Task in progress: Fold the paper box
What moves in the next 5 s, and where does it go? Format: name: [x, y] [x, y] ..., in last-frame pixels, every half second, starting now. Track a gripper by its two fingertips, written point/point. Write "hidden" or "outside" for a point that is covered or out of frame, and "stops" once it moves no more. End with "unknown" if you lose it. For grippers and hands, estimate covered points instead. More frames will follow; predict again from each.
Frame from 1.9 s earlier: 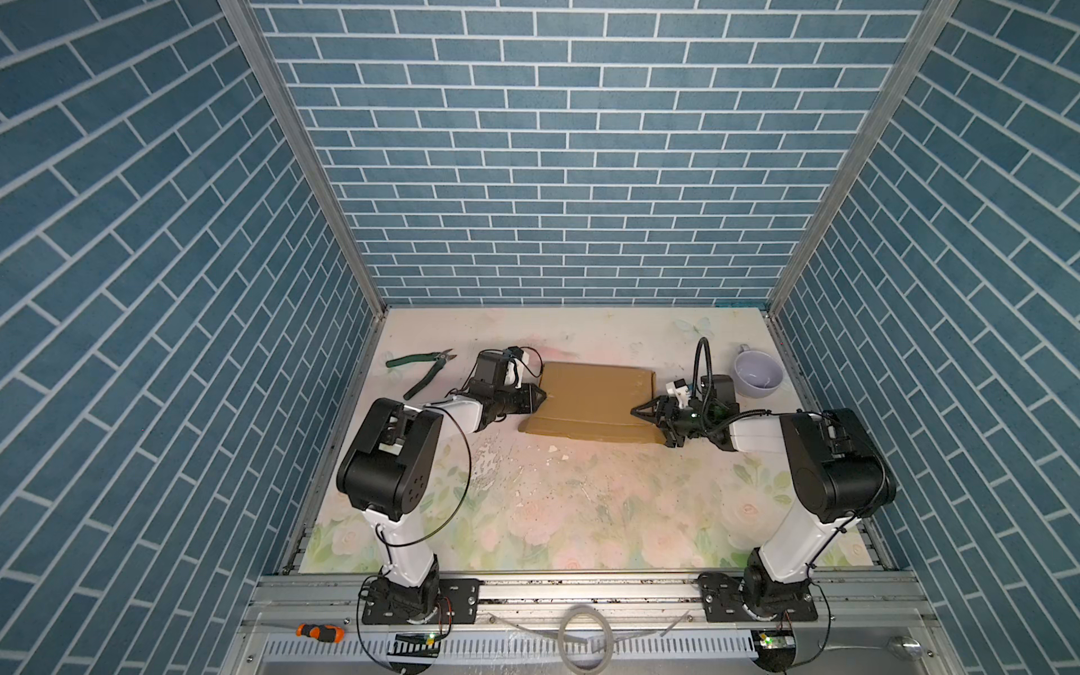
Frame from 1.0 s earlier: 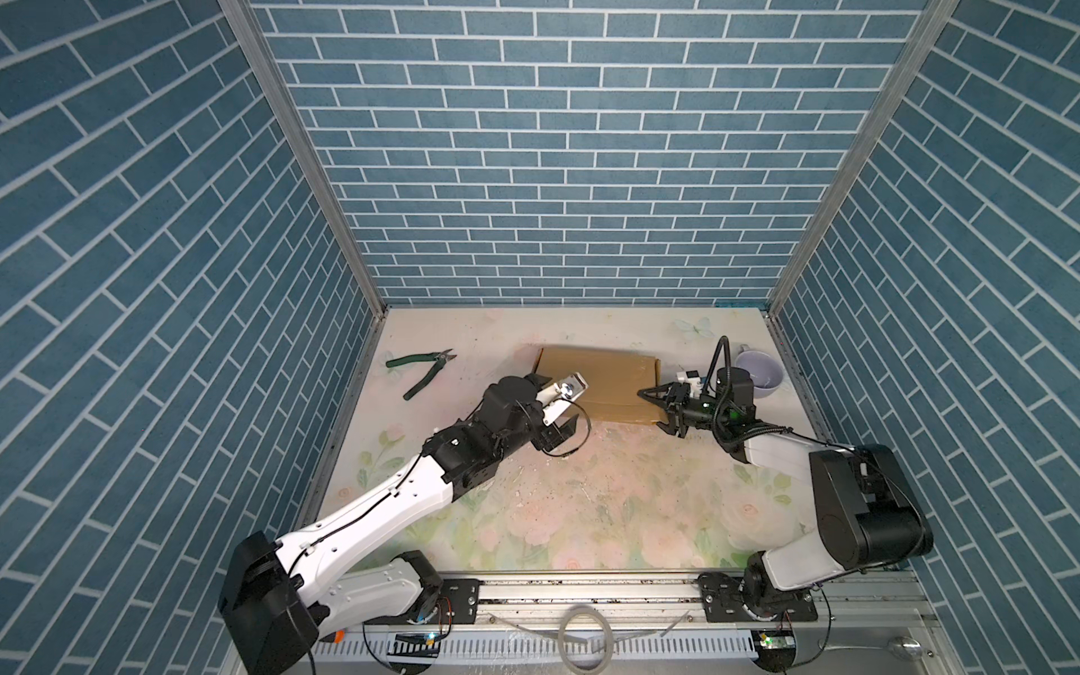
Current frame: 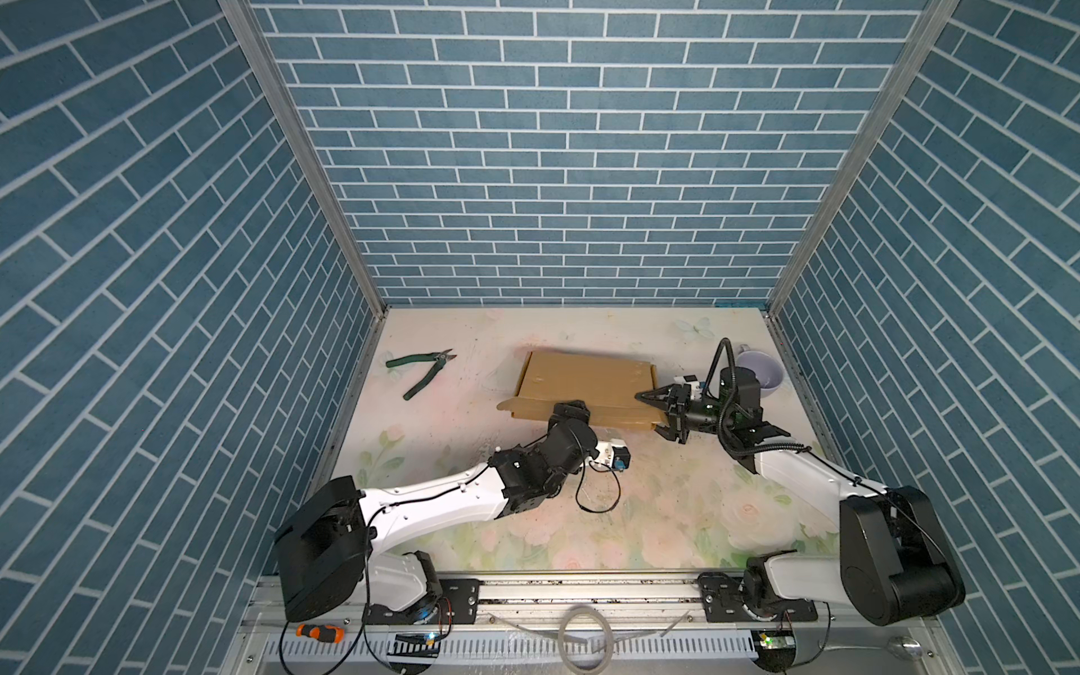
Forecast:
brown cardboard box: [586, 388] [583, 391] [579, 394] [573, 401] [568, 417] [565, 451] [571, 445] [574, 439] [576, 430] [575, 423] [573, 417]
robot's left gripper: [581, 403]/[576, 437] [582, 399]/[578, 418] [580, 402]/[577, 418] [572, 402]/[570, 419] [563, 407]/[563, 427] [565, 437]/[564, 455] [570, 428]/[568, 448] [574, 412]/[572, 444] [575, 413]/[573, 434] [573, 410]/[572, 429] [571, 402]/[570, 420]
robot's right gripper: [636, 397]/[637, 415] [633, 399]/[634, 419] [632, 395]/[634, 424] [640, 393]/[641, 423] [654, 394]/[657, 423] [665, 402]/[670, 431] [666, 405]/[671, 434] [666, 405]/[671, 434] [666, 405]/[672, 434] [678, 396]/[695, 411] [656, 396]/[675, 390]

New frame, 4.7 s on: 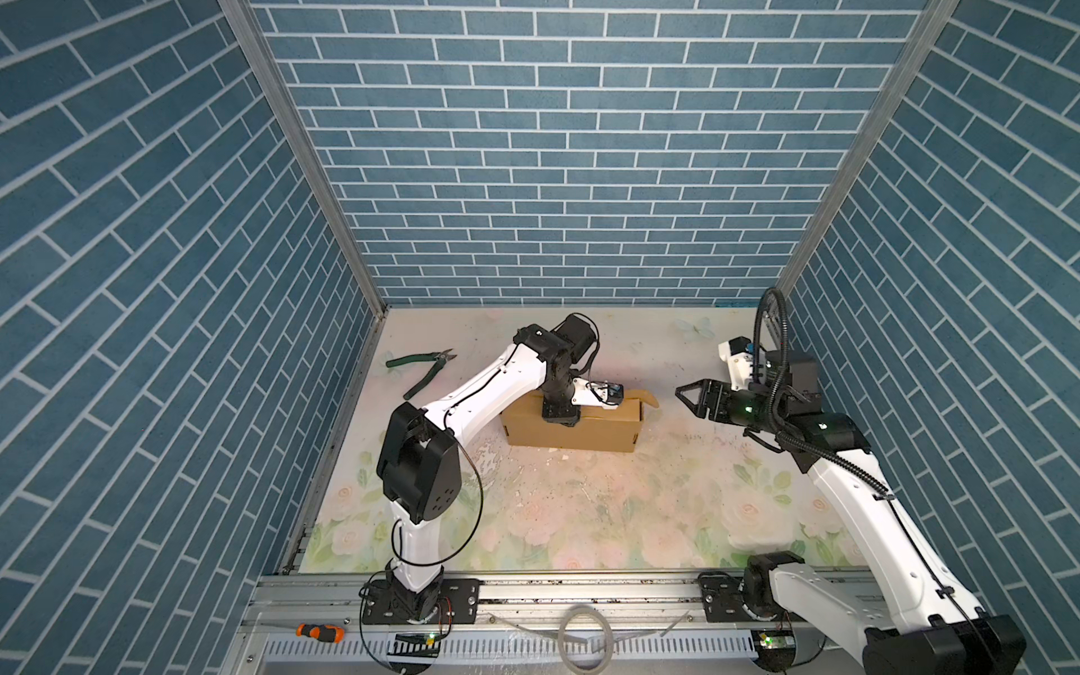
brown cardboard box: [574, 420] [572, 415] [573, 413] [574, 412] [575, 410] [582, 403] [578, 402] stops
robot's left gripper: [572, 406]/[571, 425] [572, 401]/[571, 420] [574, 399]/[573, 417] [575, 400]/[574, 418] [577, 400]/[576, 418] [580, 389]/[580, 411] [580, 379]/[583, 408] [582, 367]/[586, 400] [583, 351]/[590, 389] [569, 364]/[582, 401] [523, 374]/[545, 392]
robot's right gripper: [677, 392]/[699, 396] [650, 396]/[667, 390] [644, 393]/[651, 391] [644, 390]/[644, 390] [643, 389]/[643, 389] [649, 386]/[649, 386] stops

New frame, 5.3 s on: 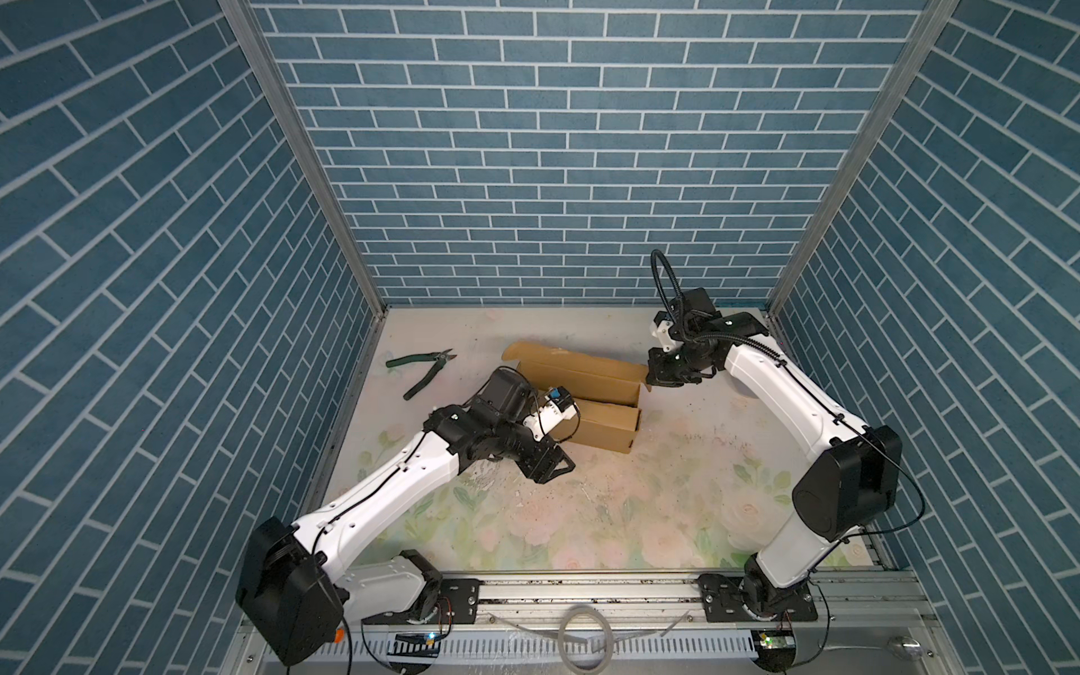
brown cardboard box: [574, 397] [571, 390] [572, 381] [570, 369] [564, 367] [557, 368] [550, 369] [546, 378] [547, 390] stops
robot's left gripper: [554, 445]/[573, 466] [570, 410]/[590, 428] [583, 400]/[602, 417] [576, 402]/[597, 418] [564, 409]/[587, 421] [558, 426]/[581, 436] [545, 425]/[569, 433] [529, 425]/[554, 431] [470, 390]/[498, 389] [503, 361]/[526, 358] [506, 371]/[526, 368]
robot's right gripper: [648, 381]/[648, 381] [642, 386]/[642, 386] [633, 389]/[634, 389] [620, 393]/[622, 393] [603, 403]/[605, 403] [586, 410]/[600, 405] [584, 403]/[605, 392] [587, 365]/[609, 357] [550, 385]/[567, 381] [552, 417]/[568, 413] [554, 419]/[567, 415]

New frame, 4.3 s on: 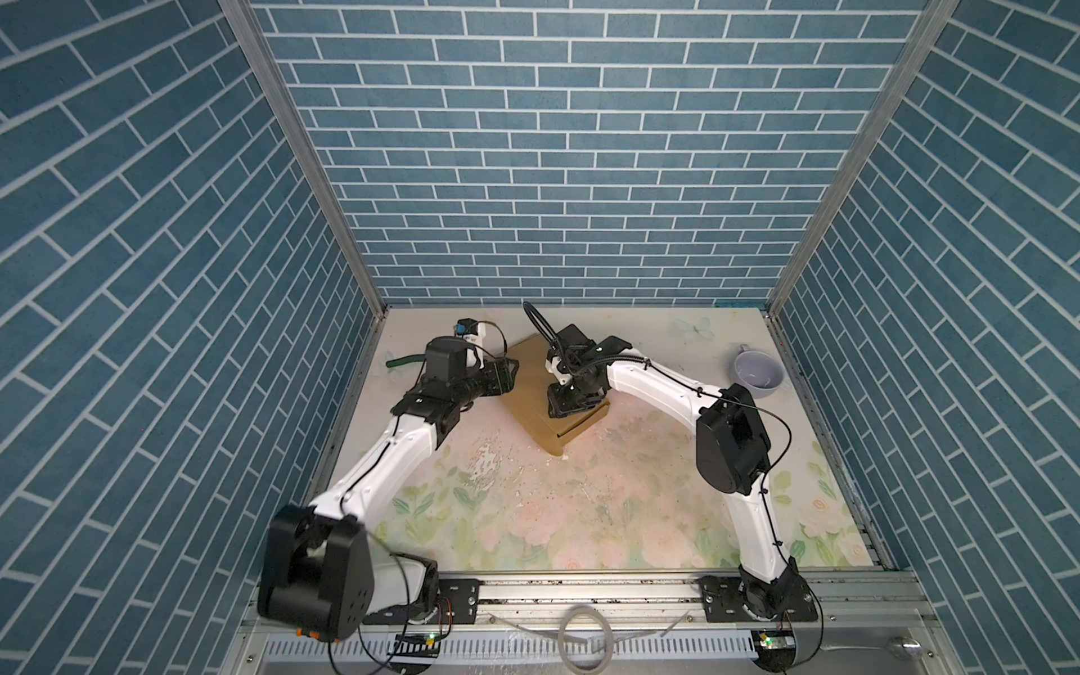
brown cardboard box: [552, 393] [550, 393] [548, 393] [547, 393] [545, 394] [545, 395] [539, 391] [538, 401] [527, 406] [527, 401] [522, 392]
robot's left gripper: [492, 365]/[517, 362] [506, 373]/[526, 370] [506, 371]/[525, 368] [505, 372]/[524, 369] [502, 388]/[521, 383] [501, 390]/[518, 384] [494, 386]/[509, 379] [502, 408]/[524, 399] [464, 371]/[498, 371] [468, 382]/[484, 380] [468, 380]/[478, 377]
robot's right gripper: [551, 414]/[566, 410] [552, 415]/[567, 412] [554, 417]/[567, 413] [544, 433]/[554, 430] [577, 417]/[604, 417] [575, 416]/[597, 436] [554, 405]/[571, 426] [589, 403]/[607, 423] [581, 415]/[605, 435] [573, 413]/[596, 431] [564, 409]/[586, 429]

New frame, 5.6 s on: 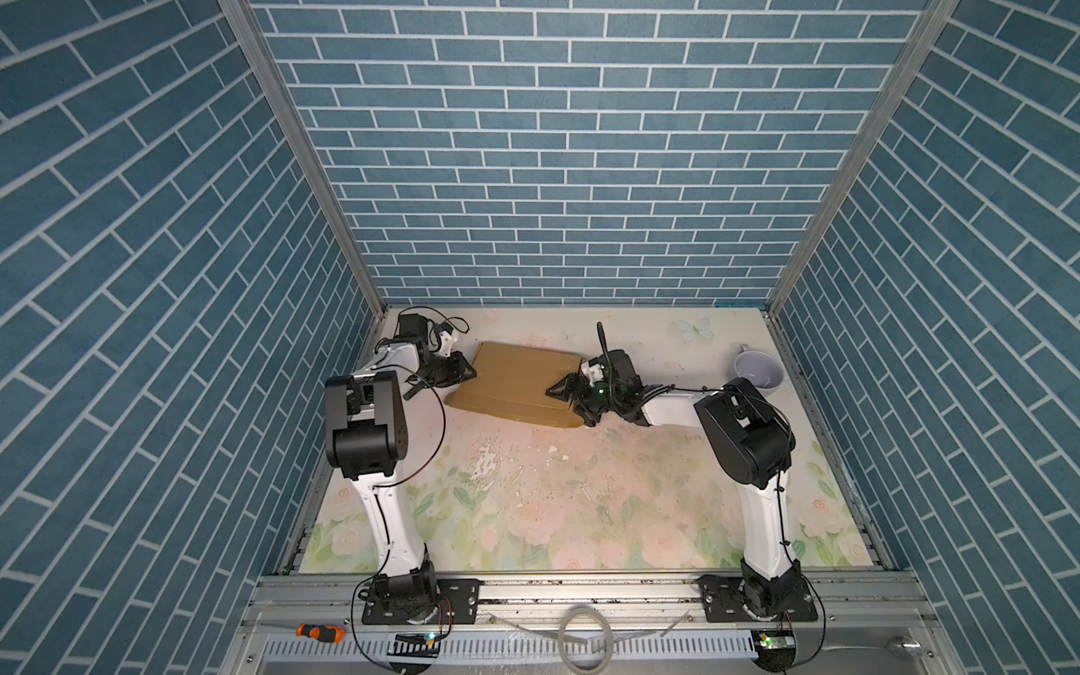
brown cardboard box: [518, 385] [518, 380] [543, 372] [573, 378] [570, 399] [568, 407] [563, 403] [563, 418] [558, 442] stops
robot's left gripper: [466, 379]/[475, 376] [457, 384]/[477, 376] [407, 331]/[455, 333] [541, 375]/[567, 421] [560, 405]/[560, 450] [557, 411]/[552, 438] [551, 406]/[549, 423] [546, 396]/[546, 422] [549, 426]/[546, 452] [544, 415]/[542, 448] [547, 394]/[547, 438]
robot's right gripper: [545, 393]/[562, 412] [555, 388]/[562, 402] [580, 378]/[585, 394] [615, 383]/[618, 401] [621, 401]/[624, 420] [619, 413]/[622, 433] [618, 403]/[622, 435] [668, 380]/[674, 411] [666, 399]/[676, 429] stops

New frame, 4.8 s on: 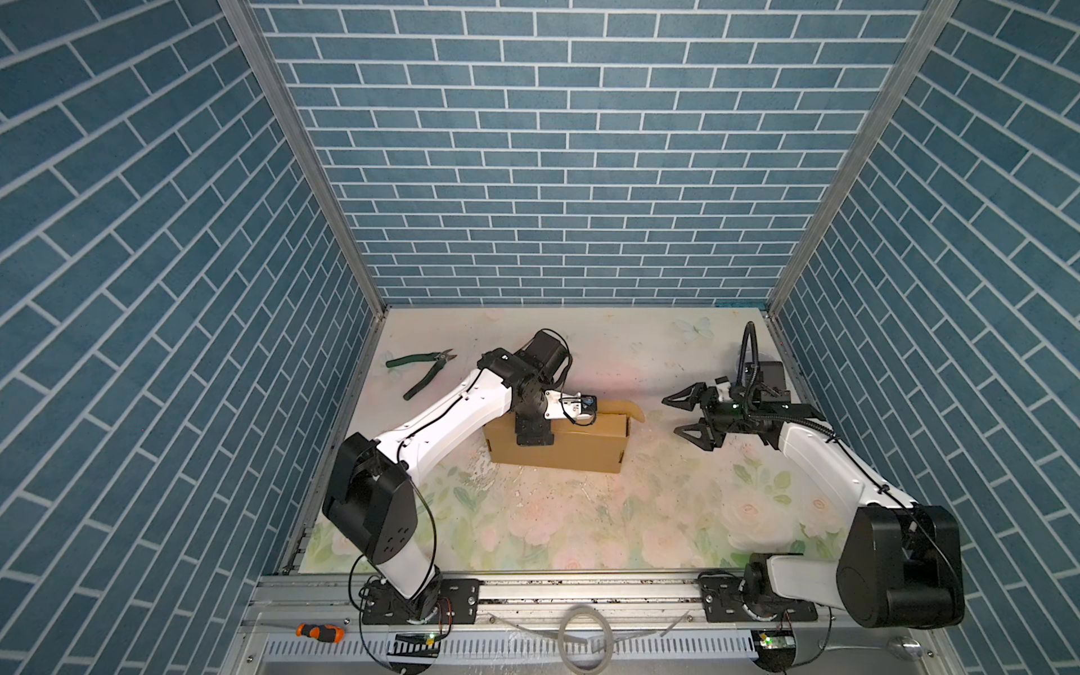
brown cardboard box: [557, 435] [557, 436] [557, 440] [555, 440] [559, 422] [562, 412] [565, 401] [567, 396] [568, 410] [568, 425] [575, 434]
robot's left gripper: [545, 402]/[544, 441] [549, 392]/[549, 437] [544, 396]/[545, 443] [544, 389]/[546, 437] [552, 383]/[556, 430] [552, 388]/[556, 432] [554, 373]/[560, 399] [559, 361]/[565, 386] [553, 379]/[561, 408] [570, 422]/[577, 469] [554, 433]/[579, 480]
robot's right gripper: [663, 402]/[674, 429] [660, 404]/[671, 430] [657, 406]/[669, 432] [658, 403]/[671, 426] [653, 393]/[673, 407] [642, 401]/[664, 412] [632, 391]/[654, 401] [627, 376]/[652, 389] [616, 334]/[634, 353] [604, 392]/[624, 405] [614, 447]/[640, 448]

